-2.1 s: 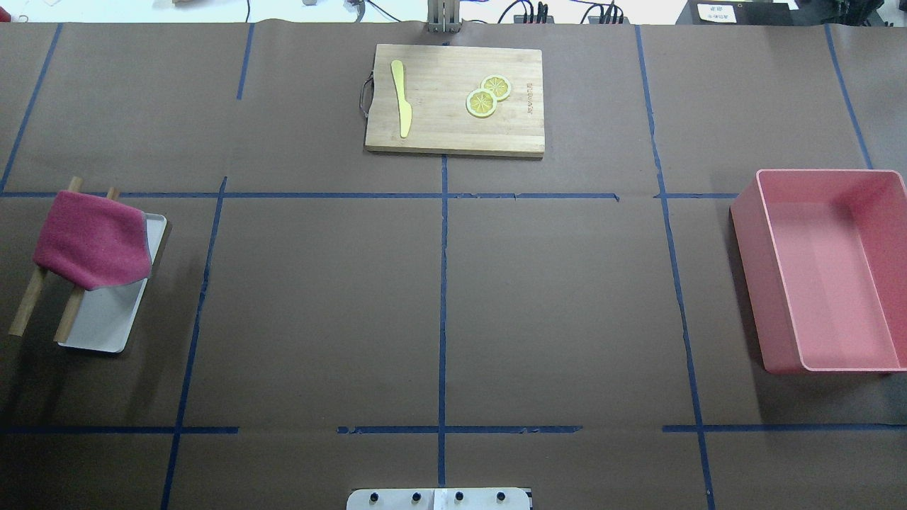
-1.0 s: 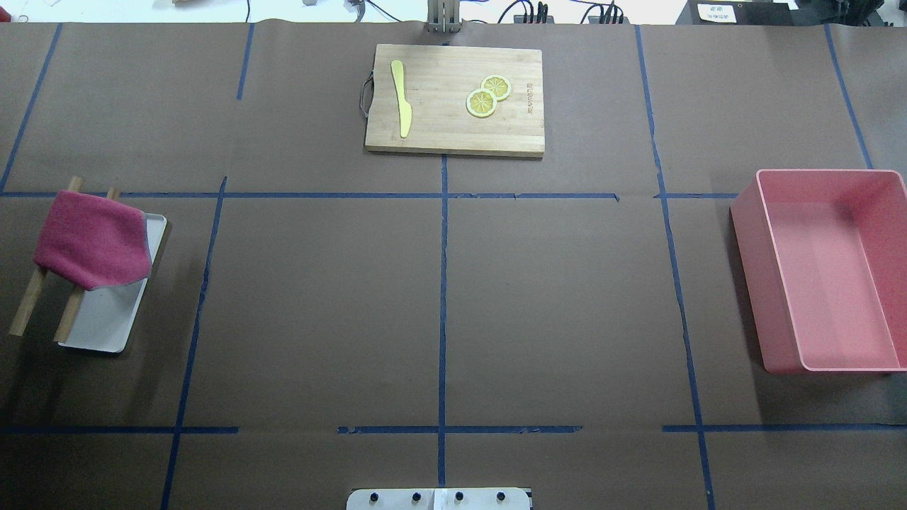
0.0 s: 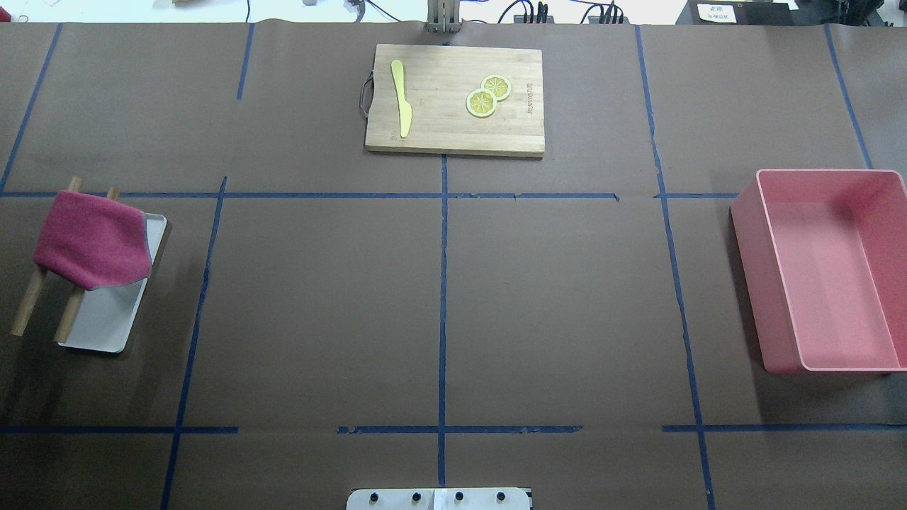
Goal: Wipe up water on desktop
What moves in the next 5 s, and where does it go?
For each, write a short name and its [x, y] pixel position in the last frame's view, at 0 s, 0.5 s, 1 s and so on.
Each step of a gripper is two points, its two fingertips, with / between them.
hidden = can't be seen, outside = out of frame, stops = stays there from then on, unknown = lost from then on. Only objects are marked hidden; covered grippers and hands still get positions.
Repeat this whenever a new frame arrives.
pink cloth: [94, 241] [94, 241] [94, 241] [94, 241] [94, 241] [94, 239] [84, 234] [66, 216] [61, 159] [114, 117] [211, 124]
robot's left gripper: outside outside outside/[29, 195] [10, 220]/[54, 213] [25, 225]/[62, 220] [43, 225]/[54, 224] [46, 226]/[46, 225] [18, 200]/[19, 199] [13, 126]/[13, 125] [77, 91]/[78, 91] [182, 96]/[183, 95]
robot's right gripper: outside outside outside outside outside outside outside outside outside [785, 124]/[832, 115] [602, 134]/[649, 119]

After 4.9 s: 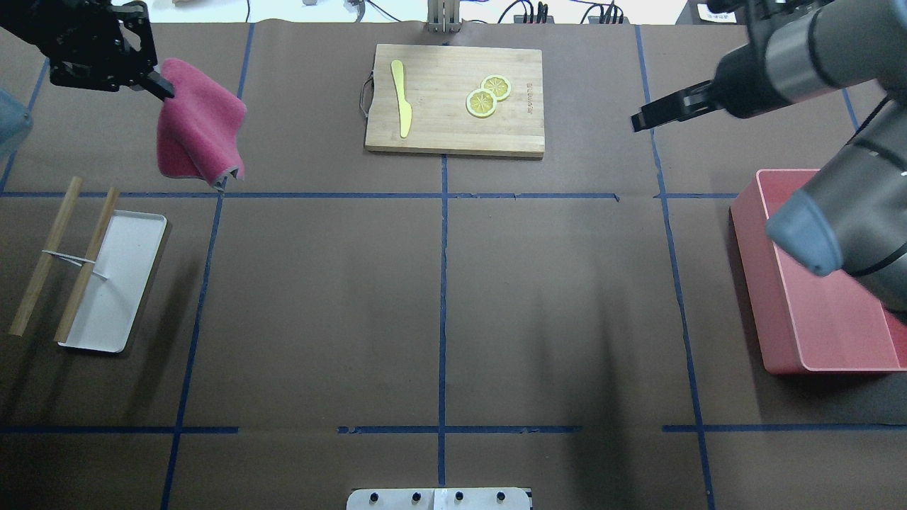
pink cloth: [200, 123] [270, 131] [353, 158] [407, 192] [423, 199] [427, 200] [425, 200] [418, 201] [418, 202] [434, 232] [453, 234]
robot's left gripper: [168, 95]/[168, 95] [248, 104]/[248, 104] [343, 132]/[344, 132] [392, 161]/[393, 160] [413, 169]/[413, 168] [415, 170]/[416, 169] [414, 169]/[415, 169] [414, 170]/[414, 169] [413, 171]/[415, 169] [402, 179]/[425, 159] [382, 187]/[432, 144]
robot's right gripper: [636, 126]/[684, 112] [477, 186]/[529, 166] [421, 224]/[474, 194] [415, 237]/[468, 205] [414, 243]/[466, 211] [415, 242]/[462, 213] [415, 242]/[457, 216] [431, 231]/[435, 228] stops

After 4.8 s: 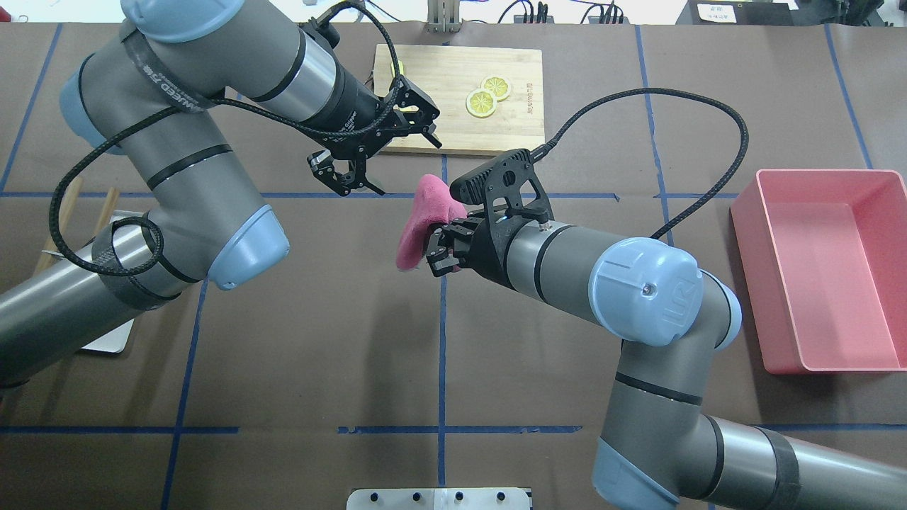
pink cloth: [434, 227] [475, 243] [517, 258] [552, 280] [553, 307] [559, 298] [588, 265] [609, 240] [592, 267] [560, 314] [536, 346]
robot's left gripper: [387, 185]/[432, 148] [377, 181]/[428, 139] [319, 168]/[374, 132] [238, 171]/[302, 155] [171, 165]/[237, 160] [149, 171]/[215, 166] [139, 174]/[205, 169] [134, 174]/[201, 169] [124, 174]/[191, 170] [115, 165]/[182, 161] [112, 163]/[180, 159]
robot's right gripper: [433, 228]/[434, 227] [446, 232]/[447, 231] [514, 248]/[516, 247] [566, 274]/[568, 273] [569, 307]/[570, 306] [580, 280]/[582, 279] [615, 238]/[617, 237] [649, 211]/[651, 211] [609, 254]/[610, 254] [561, 328]/[563, 328] [543, 383]/[544, 383]

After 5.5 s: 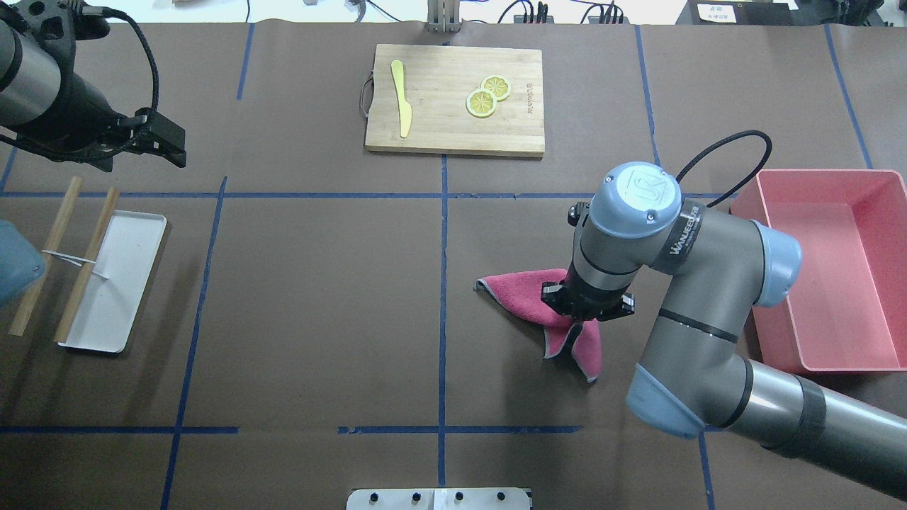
pink cloth: [554, 312] [587, 276] [627, 231] [719, 225] [811, 219] [870, 219] [834, 239] [826, 254] stops
robot's left gripper: [113, 164]/[181, 160] [114, 164]/[181, 160] [113, 165]/[181, 160] [111, 167]/[179, 163] [55, 147]/[125, 148] outside outside outside outside outside outside
robot's right gripper: [572, 327]/[573, 328] [622, 264]/[623, 264] [656, 213]/[657, 214] [738, 175]/[740, 175] outside outside outside outside outside outside outside

